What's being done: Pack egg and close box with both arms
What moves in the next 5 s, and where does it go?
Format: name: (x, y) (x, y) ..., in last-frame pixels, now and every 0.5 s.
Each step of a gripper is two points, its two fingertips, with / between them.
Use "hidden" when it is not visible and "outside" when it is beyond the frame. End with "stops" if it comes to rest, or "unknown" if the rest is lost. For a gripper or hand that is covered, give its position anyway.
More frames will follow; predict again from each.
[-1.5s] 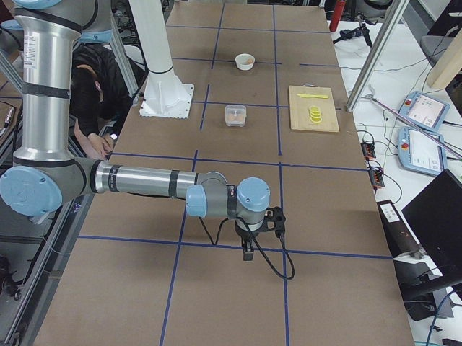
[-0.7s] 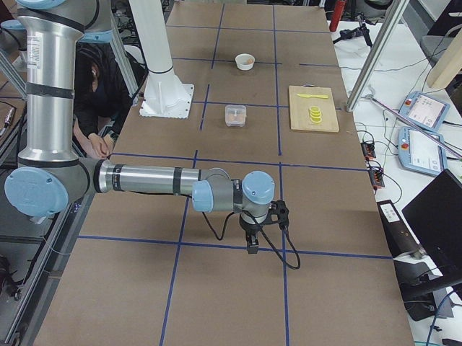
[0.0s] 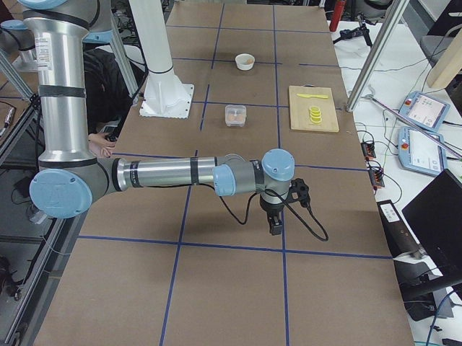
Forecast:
robot's left gripper: outside outside (276, 9)/(267, 13) (268, 32)/(258, 37) (262, 46)/(250, 51) (258, 51)/(246, 56) (256, 55)/(244, 59) (253, 59)/(242, 63) stops

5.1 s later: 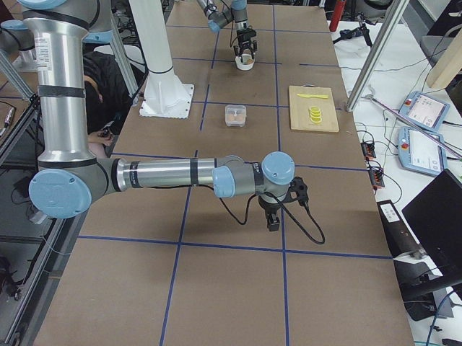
brown egg: (248, 62) (248, 62) (248, 62) (248, 62) (247, 62) (246, 63) (245, 62) (245, 61) (246, 59) (244, 64) (242, 72)
robot's left gripper: (251, 62)/(241, 65) (251, 62)/(241, 65) (251, 63)/(241, 66) (249, 65)/(240, 68) (249, 67)/(240, 69) (248, 67)/(241, 69) (248, 66)/(241, 67) (245, 64)/(238, 65) (248, 61)/(241, 63) (250, 66)/(244, 67) (245, 77)/(238, 78)

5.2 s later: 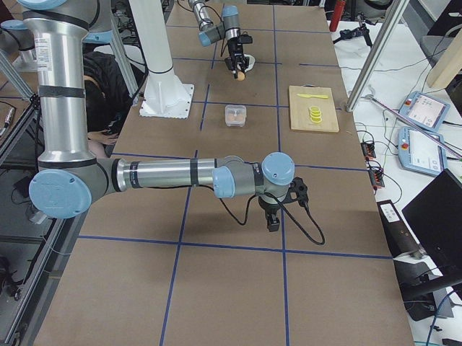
brown egg: (240, 76) (234, 89) (232, 96) (233, 99) (233, 102) (234, 105) (233, 107) (232, 109) stops
robot's left gripper: (242, 82)/(235, 82) (236, 94)/(229, 95) (234, 101)/(227, 102) (236, 102)/(229, 104) (238, 106)/(230, 108) (238, 109)/(230, 111) (237, 110)/(230, 112) (235, 111)/(227, 113) (235, 110)/(226, 113) (236, 108)/(226, 111) (245, 94)/(232, 98)
robot's right gripper: (264, 203)/(270, 227) (265, 204)/(270, 227) (266, 204)/(270, 227) (266, 204)/(271, 228) (266, 206)/(271, 230) (267, 207)/(271, 232) (267, 208)/(270, 233) (266, 209)/(270, 234) (266, 210)/(269, 235) stops

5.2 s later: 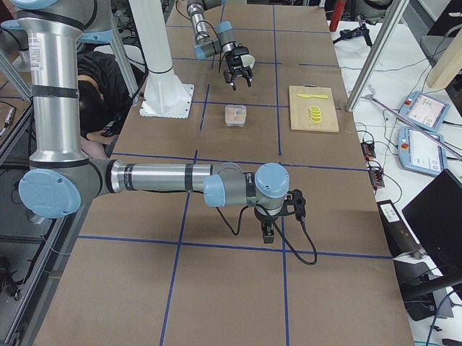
robot's left gripper: (249, 89)/(235, 92) (260, 73)/(248, 76) (273, 42)/(265, 48) (272, 16)/(269, 24) (262, 1)/(261, 8) outside/(256, 1) stops
robot's right gripper: (263, 212)/(266, 237) (261, 214)/(264, 239) (260, 215)/(262, 240) (266, 210)/(270, 235) (273, 201)/(277, 225) (274, 177)/(278, 200) (264, 151)/(266, 171) (251, 132)/(251, 149) (241, 117)/(240, 133) (237, 95)/(235, 110) (244, 101)/(242, 115)

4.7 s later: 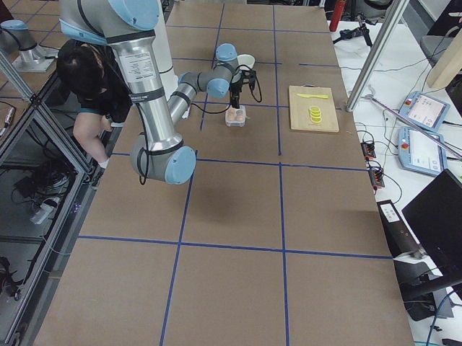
robot's right gripper: (239, 94)/(237, 109) (247, 106)/(246, 119) (257, 134)/(260, 150) (248, 184)/(254, 205) (234, 217)/(235, 241) (232, 219)/(233, 244) stops

